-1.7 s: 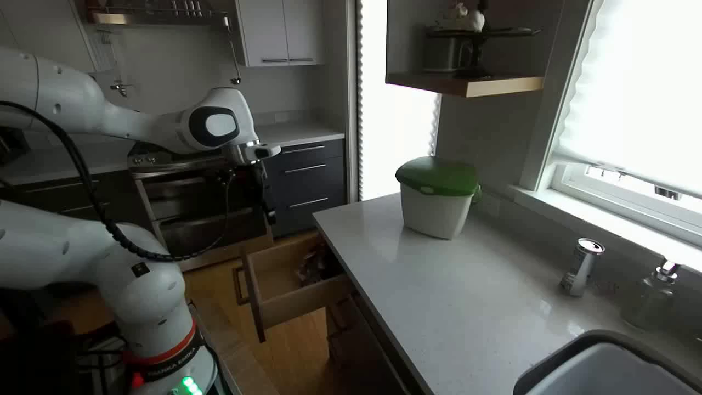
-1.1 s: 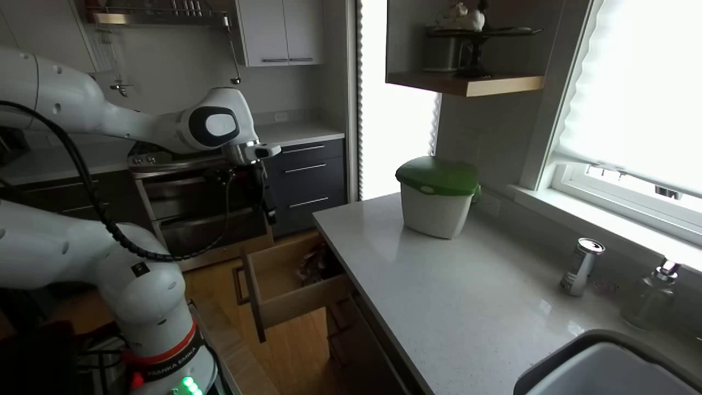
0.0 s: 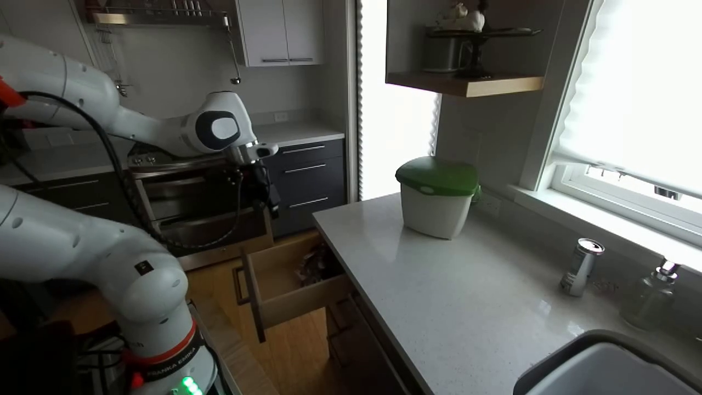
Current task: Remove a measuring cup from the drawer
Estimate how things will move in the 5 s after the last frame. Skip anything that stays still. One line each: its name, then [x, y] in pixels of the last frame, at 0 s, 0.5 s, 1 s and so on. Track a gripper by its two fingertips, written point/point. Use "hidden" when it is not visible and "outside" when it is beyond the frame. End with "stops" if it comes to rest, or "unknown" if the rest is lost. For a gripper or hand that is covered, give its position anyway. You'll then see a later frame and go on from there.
gripper: [279, 218]/[263, 214] [282, 221]/[264, 218] [292, 228]/[274, 222] [296, 230]/[278, 224] [303, 235]/[285, 228] [309, 242]/[291, 235] [317, 247]/[300, 240] [319, 253]/[306, 248] [320, 255]/[309, 250] [318, 257]/[311, 254] [317, 256]/[313, 255]

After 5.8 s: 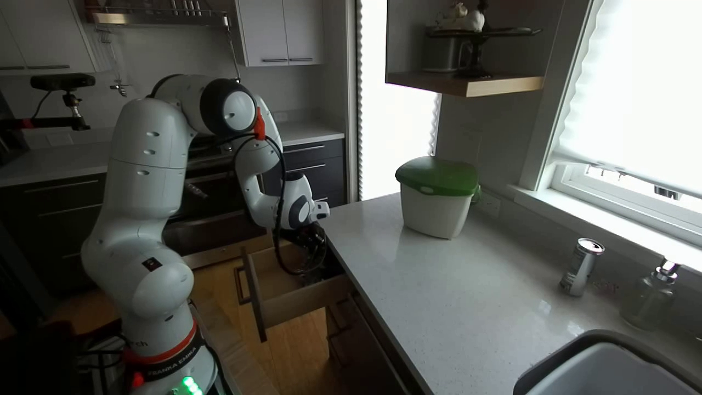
metal measuring cup: [314, 261] [313, 255] [312, 249] [312, 241] [312, 228] [317, 213] [333, 200] [348, 201] [355, 207] stops
gripper: [318, 252]/[314, 250] [313, 252]/[309, 250] [308, 249]/[304, 247] [298, 248]/[293, 246] [292, 231]/[287, 230] [302, 212]/[297, 210] [327, 204]/[323, 201] [346, 207]/[343, 204] [349, 215]/[346, 213] stops

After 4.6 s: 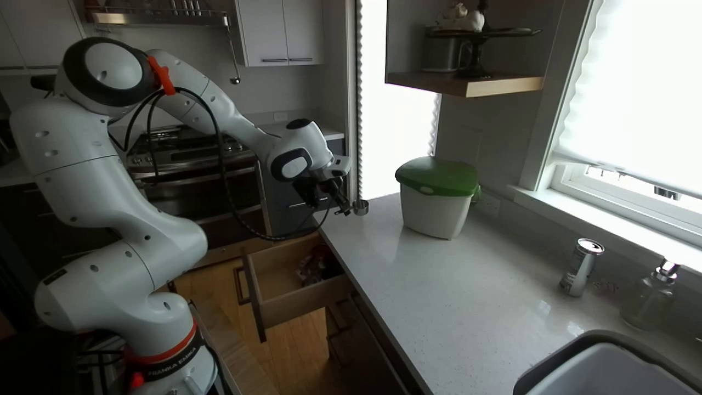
metal measuring cup: [355, 208] [356, 208] [359, 211] [363, 215] [367, 218] stops
gripper: [349, 215]/[346, 212] [350, 213]/[347, 210] [354, 217]/[351, 215] [358, 222]/[355, 219] [362, 225]/[360, 222] [367, 227]/[364, 225] [369, 228]/[366, 225] [370, 230]/[363, 224] [370, 231]/[358, 221] [346, 227]/[332, 219] [323, 223]/[306, 213]

